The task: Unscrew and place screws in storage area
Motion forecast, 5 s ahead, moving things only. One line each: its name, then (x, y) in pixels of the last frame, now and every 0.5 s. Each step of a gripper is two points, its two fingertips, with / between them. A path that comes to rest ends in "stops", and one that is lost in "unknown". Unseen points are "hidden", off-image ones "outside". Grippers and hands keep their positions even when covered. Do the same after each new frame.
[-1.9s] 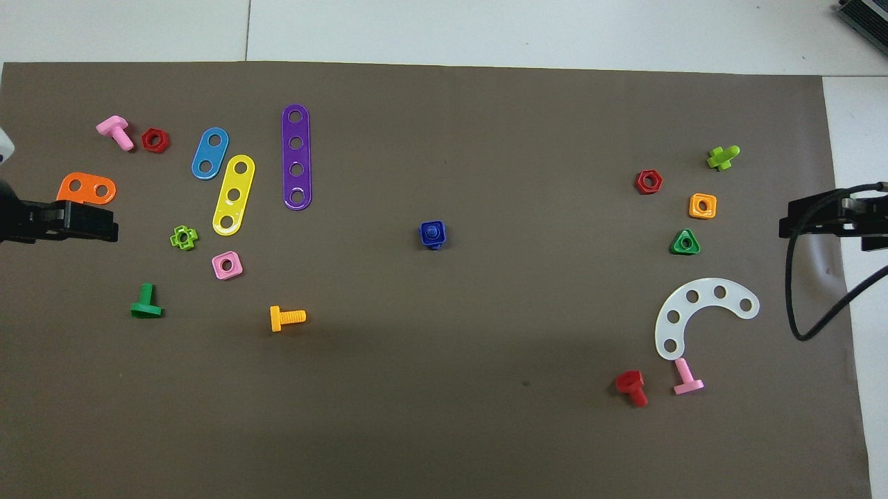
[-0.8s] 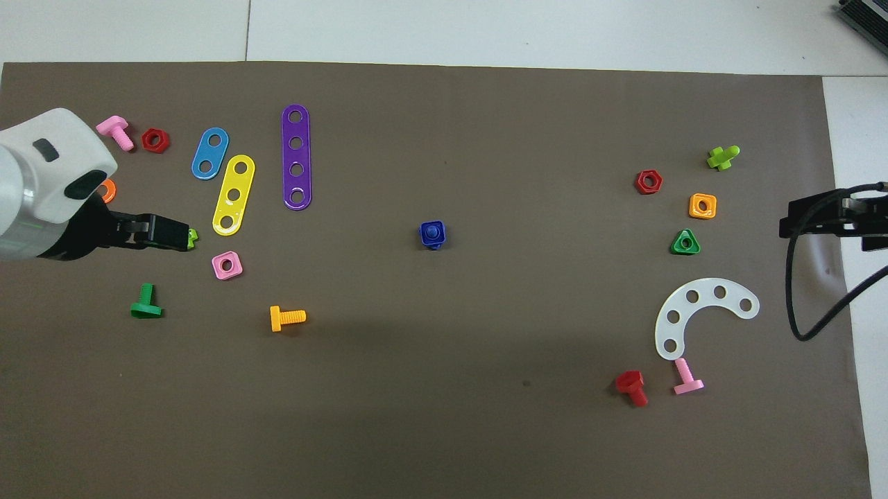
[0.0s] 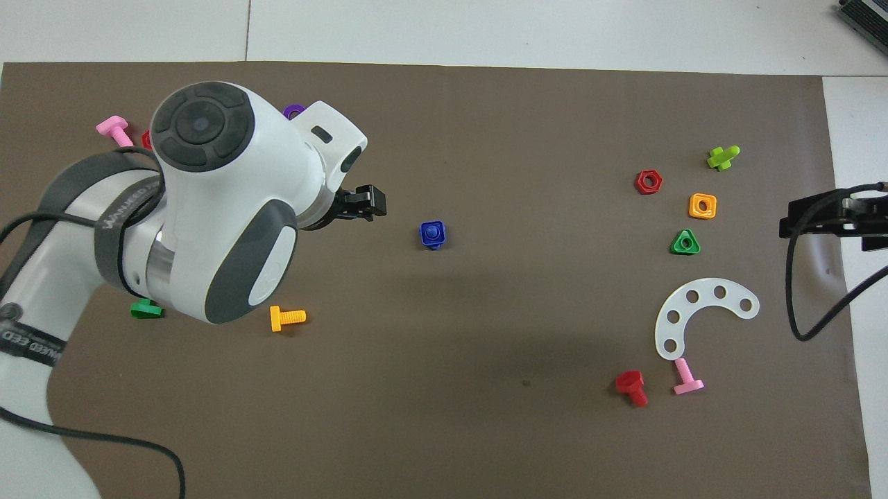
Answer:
blue square nut: (433, 233) (433, 233) (433, 233) hidden hidden hidden hidden hidden hidden (365, 190) (302, 197)
robot's left gripper: (364, 211)/(303, 217) (428, 201)/(376, 209) (443, 206)/(396, 212) (452, 224)/(409, 228) (450, 228)/(412, 231) (448, 230)/(418, 232) (446, 232)/(423, 233) (445, 234)/(421, 235) (444, 233)/(420, 234) (412, 204)/(386, 209) (318, 192)/(292, 195)
robot's right gripper: (863, 241)/(787, 228) (863, 241)/(787, 228) (864, 241)/(788, 228) (863, 242)/(787, 229) (863, 242)/(787, 229) (862, 242)/(786, 229) (862, 242)/(786, 230) (861, 242)/(786, 230) (861, 242)/(786, 230) (861, 243)/(786, 230) (818, 224)/(744, 214)

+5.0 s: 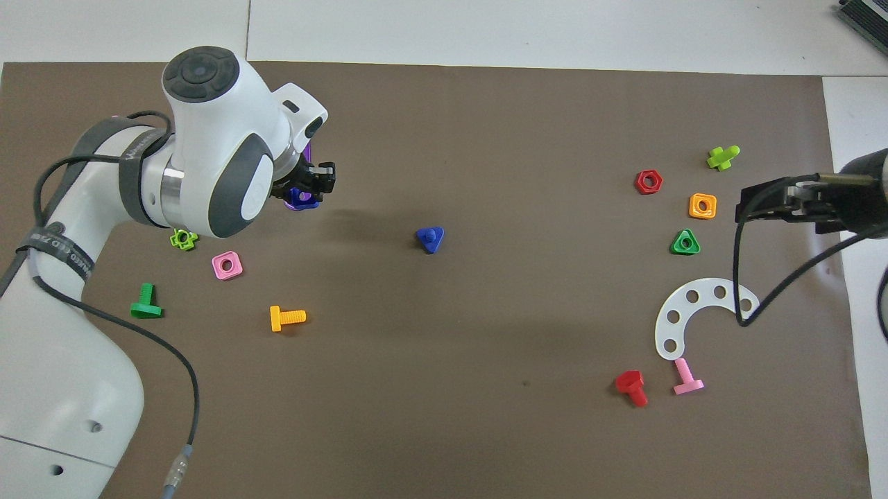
blue square nut: (302, 197) (294, 222) (290, 236) stops
blue triangular-head screw: (431, 238) (431, 238) (431, 238) hidden hidden hidden hidden hidden hidden (648, 220) (647, 227)
robot's left gripper: (318, 192)/(292, 195) (294, 225)/(268, 225) (290, 216)/(239, 215) (217, 208)/(159, 210) (145, 233)/(80, 237) (124, 251)/(53, 254) (119, 254)/(46, 252) (115, 253)/(41, 249) (109, 250)/(35, 246) stops
robot's right gripper: (818, 224)/(744, 214) (585, 202)/(524, 197) (460, 225)/(409, 226) (448, 229)/(414, 230) (444, 237)/(417, 238) (439, 237)/(416, 238) (439, 235)/(416, 237) (432, 236)/(423, 236) (460, 214)/(449, 214) (630, 191)/(619, 189) (659, 226)/(648, 225)

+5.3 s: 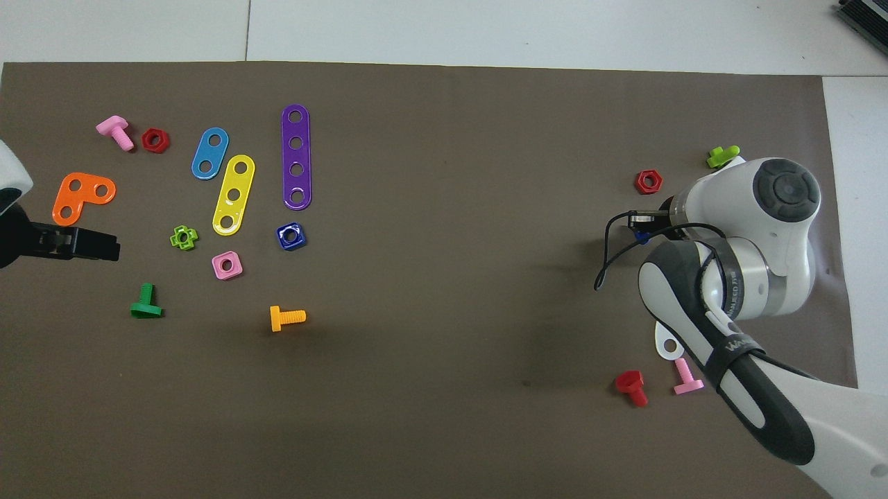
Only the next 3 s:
robot's right gripper: (649, 228)/(639, 228) (661, 230)/(637, 228) (723, 199)/(668, 190) (830, 213)/(759, 199) (870, 233)/(793, 220) (866, 237)/(789, 225) (860, 237)/(783, 227)

